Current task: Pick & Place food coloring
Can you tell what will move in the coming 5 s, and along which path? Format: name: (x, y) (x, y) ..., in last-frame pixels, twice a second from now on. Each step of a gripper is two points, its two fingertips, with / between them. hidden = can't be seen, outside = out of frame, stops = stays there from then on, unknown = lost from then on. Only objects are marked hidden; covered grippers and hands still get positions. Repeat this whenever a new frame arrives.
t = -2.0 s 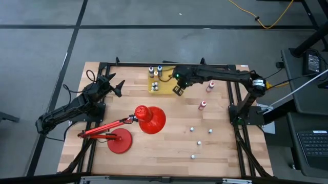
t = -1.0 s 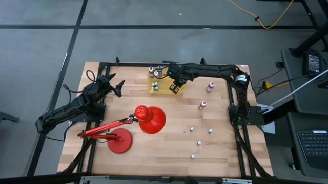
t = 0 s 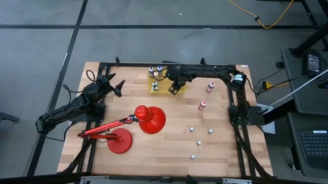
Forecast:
robot's right gripper: (176, 87)/(179, 83) (176, 79)/(180, 75) (179, 83)/(185, 77) (191, 106)/(195, 98) (197, 124)/(203, 116) (207, 131)/(213, 124) (207, 133)/(213, 128) (207, 135)/(213, 129) (209, 134)/(212, 131) (210, 133)/(211, 132) (206, 128)/(208, 126)

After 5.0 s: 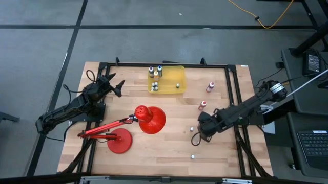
robot's right gripper: (206, 128)/(208, 126) (191, 108)/(193, 106) (177, 86)/(178, 84) (174, 85)/(175, 83) (174, 87)/(175, 85) (174, 88)/(175, 85) (174, 86)/(176, 82) (177, 81)/(181, 75) (183, 101)/(189, 94) (194, 130)/(200, 123) (199, 142)/(205, 135)

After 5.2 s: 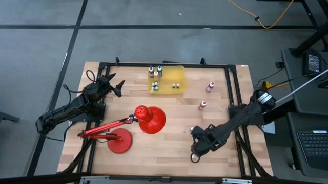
robot's right gripper: (197, 146)/(203, 138) (196, 148)/(202, 140) (197, 147)/(201, 142) (198, 145)/(199, 144) (195, 142)/(195, 140) (190, 123)/(191, 121) (186, 97)/(187, 95) (179, 85)/(180, 83) (176, 86)/(177, 84) (175, 88)/(176, 87) (175, 90)/(176, 88)

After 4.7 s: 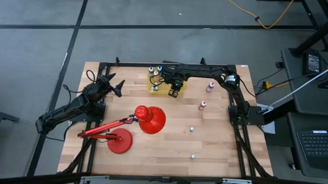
small white-capped food coloring bottle: (192, 129) (192, 129) (192, 129) (192, 129) hidden hidden hidden hidden hidden (181, 140) (181, 140)
robot's right gripper: (176, 90)/(176, 88) (175, 90)/(176, 87) (176, 86)/(178, 83) (176, 88)/(181, 83) (183, 111)/(190, 105) (189, 129)/(195, 122) (189, 134)/(195, 127) (189, 133)/(193, 128) (191, 132)/(192, 130) (187, 127)/(187, 126) (190, 136)/(190, 135)

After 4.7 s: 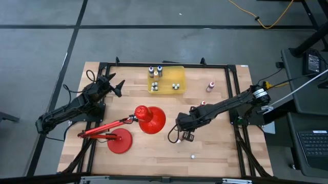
robot's right gripper: (187, 128)/(187, 127) (193, 141)/(193, 138) (191, 145)/(189, 140) (186, 141)/(184, 137) (180, 144)/(176, 138) (181, 144)/(177, 138) (181, 144)/(177, 137) (181, 144)/(179, 139) (181, 144)/(180, 141) (181, 145)/(179, 140) (184, 146)/(181, 141)

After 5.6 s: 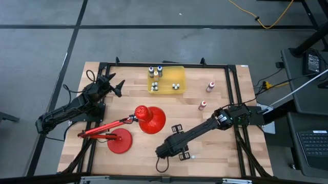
robot's right gripper: (184, 144)/(182, 138) (180, 138)/(182, 133) (182, 138)/(184, 133) (181, 136)/(184, 131) (179, 136)/(183, 132) (183, 139)/(187, 135) (183, 141)/(186, 137) (182, 142)/(185, 138) (187, 141)/(188, 139) (193, 134)/(195, 133) (189, 116)/(191, 114)

